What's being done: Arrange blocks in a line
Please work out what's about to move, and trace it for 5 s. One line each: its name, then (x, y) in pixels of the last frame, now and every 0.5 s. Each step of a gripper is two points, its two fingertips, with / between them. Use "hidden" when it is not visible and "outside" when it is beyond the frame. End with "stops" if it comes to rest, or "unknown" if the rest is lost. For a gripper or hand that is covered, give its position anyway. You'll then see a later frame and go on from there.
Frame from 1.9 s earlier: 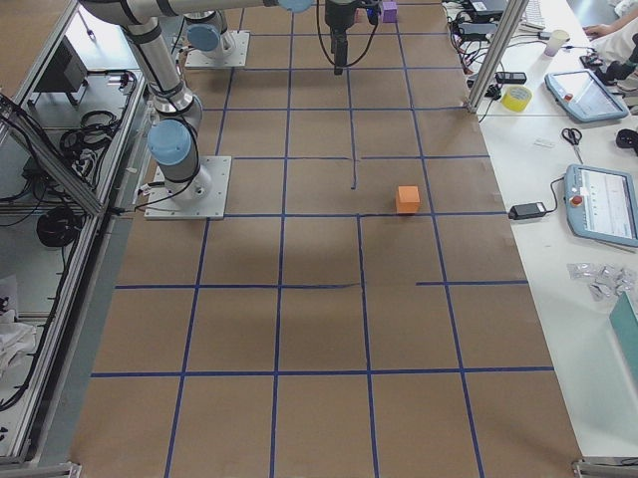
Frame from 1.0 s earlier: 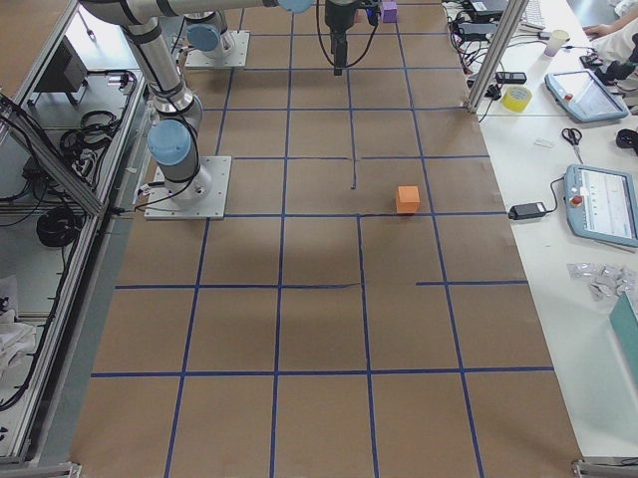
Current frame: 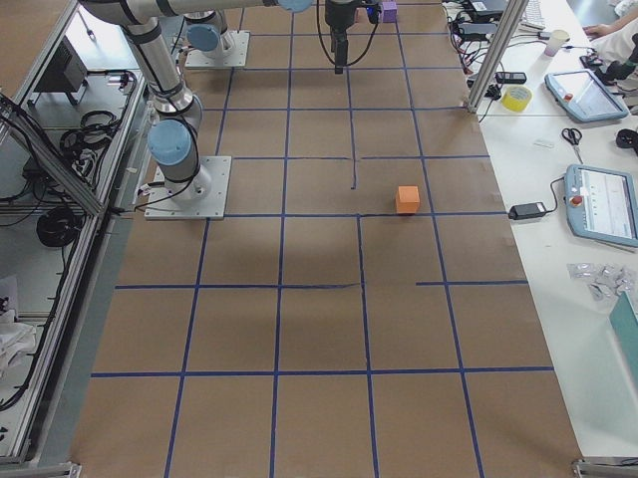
orange block: (408, 199) (408, 199) (408, 199) (408, 199) (408, 199) (408, 199) (408, 199) (404, 177) (400, 152) (395, 126) (385, 101)
robot's right gripper: (335, 54)/(339, 74) (337, 58)/(340, 78) (354, 85)/(357, 106) (384, 128)/(392, 150) (403, 164)/(410, 186) (409, 184)/(415, 205) (408, 189)/(413, 210) (407, 192)/(411, 209) (407, 176)/(409, 189) (397, 126)/(397, 138) (384, 95)/(383, 105)

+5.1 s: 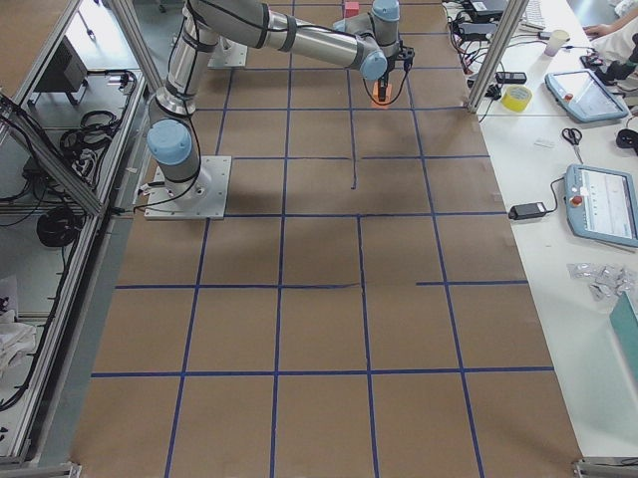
orange block: (382, 95) (378, 85) (375, 78) (373, 72) (370, 68) stops
robot's left gripper: outside outside outside outside outside outside outside outside outside outside outside/(373, 9)
robot's right gripper: (383, 91)/(381, 102) (379, 81)/(377, 92) (379, 69)/(377, 79) (376, 63)/(374, 74) (372, 62)/(370, 72) (373, 54)/(370, 72) (376, 50)/(374, 68) (383, 56)/(385, 74) (376, 75)/(382, 94) (357, 76)/(364, 97) (340, 66)/(346, 86)

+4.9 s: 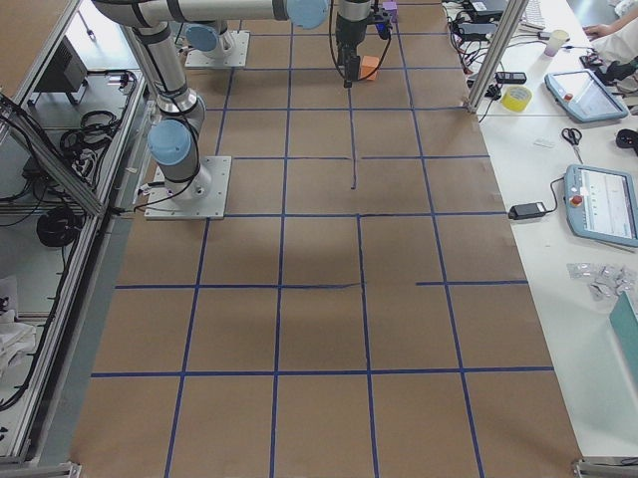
orange block: (369, 68) (369, 68) (369, 68) (369, 68) (369, 68) (369, 68) (369, 68) (370, 68) (377, 52) (384, 33) (378, 16)
robot's left gripper: outside/(365, 1) (387, 11)/(388, 24) (385, 37)/(384, 51) (376, 50)/(371, 64) (373, 55)/(367, 69) (372, 58)/(366, 71) (372, 61)/(367, 72) (371, 63)/(368, 71) (382, 52)/(379, 60) (384, 24)/(385, 32) (379, 5)/(381, 13)

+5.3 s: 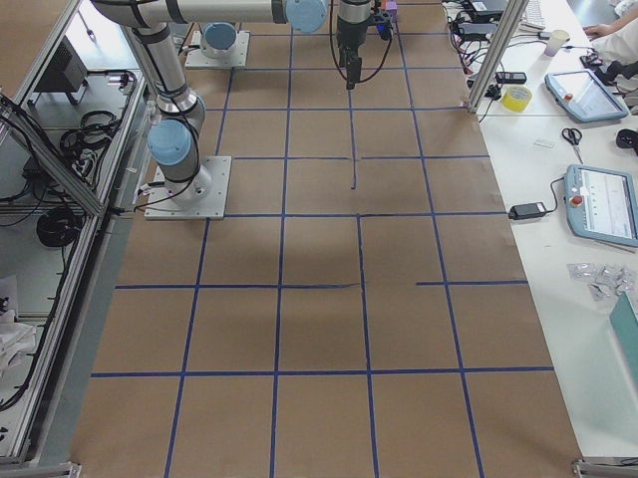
robot's left gripper: (376, 0)/(378, 7) outside/(374, 4) outside/(376, 3) outside/(375, 5) outside/(376, 5) (373, 4)/(373, 10) (371, 8)/(372, 14) (370, 9)/(371, 15) (367, 11)/(368, 16) (367, 11)/(368, 16) (368, 4)/(370, 14)

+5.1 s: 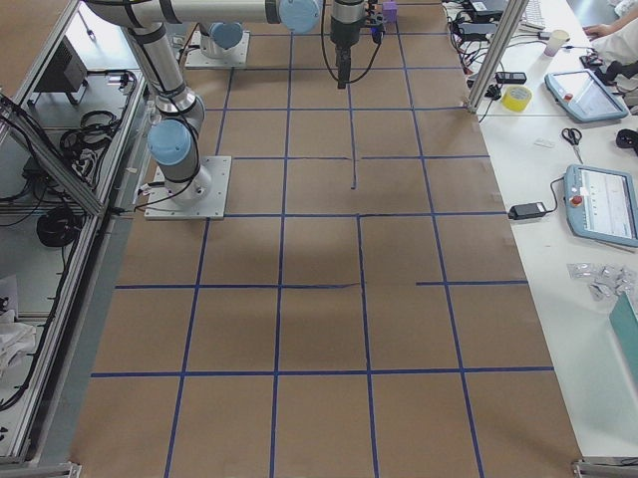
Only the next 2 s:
robot's left gripper: outside/(371, 10) outside outside outside outside

